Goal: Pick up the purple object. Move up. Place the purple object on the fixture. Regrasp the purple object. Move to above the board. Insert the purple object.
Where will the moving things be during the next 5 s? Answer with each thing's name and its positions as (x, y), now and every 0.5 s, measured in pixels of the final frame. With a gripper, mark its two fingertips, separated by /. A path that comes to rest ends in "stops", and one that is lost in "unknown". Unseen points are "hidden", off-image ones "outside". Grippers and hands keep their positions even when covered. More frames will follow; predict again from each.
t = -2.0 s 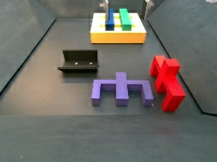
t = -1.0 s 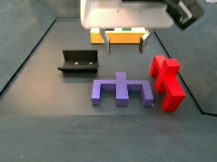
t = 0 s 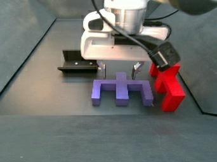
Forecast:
purple three-pronged block: (122, 89) (120, 89) (118, 85) (119, 85) (119, 82) (114, 75) (103, 68) (93, 60) (81, 48) (72, 42) (71, 39)
gripper: (105, 76)/(131, 77) (112, 81)/(123, 81) (111, 78)/(122, 78) (111, 78)/(122, 78) (112, 79)/(124, 79) (113, 67)/(125, 68) (101, 59)/(113, 60) (88, 50)/(101, 52) (77, 35)/(90, 37) (69, 29)/(82, 32) (69, 27)/(81, 30)

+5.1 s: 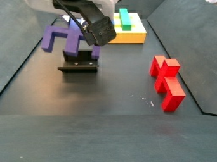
purple three-pronged block: (72, 39) (75, 40) (79, 47) (80, 54) stops
gripper: (69, 26)/(81, 28) (72, 28)/(83, 30) (74, 34)/(85, 35) (72, 41)/(91, 42) (68, 36)/(92, 38) (66, 36)/(91, 38) (65, 37)/(90, 39) (66, 34)/(90, 36) (67, 33)/(92, 35) (67, 30)/(91, 31) (68, 34)/(92, 35)

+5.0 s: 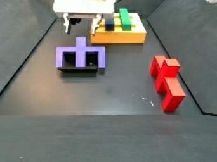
purple three-pronged block: (81, 54) (81, 54) (80, 54) (80, 53) (81, 53) (82, 53) (79, 37) (72, 1) hidden hidden hidden
gripper: (68, 34)/(92, 35) (69, 43)/(94, 43) (71, 45)/(94, 46) (76, 44)/(87, 45) (77, 44)/(88, 45) (78, 44)/(89, 45) (75, 28)/(87, 28) outside outside outside outside

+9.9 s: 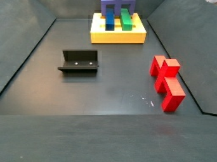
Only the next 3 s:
purple three-pronged block: (118, 4) (116, 6) (117, 7) stops
gripper: outside outside outside stops

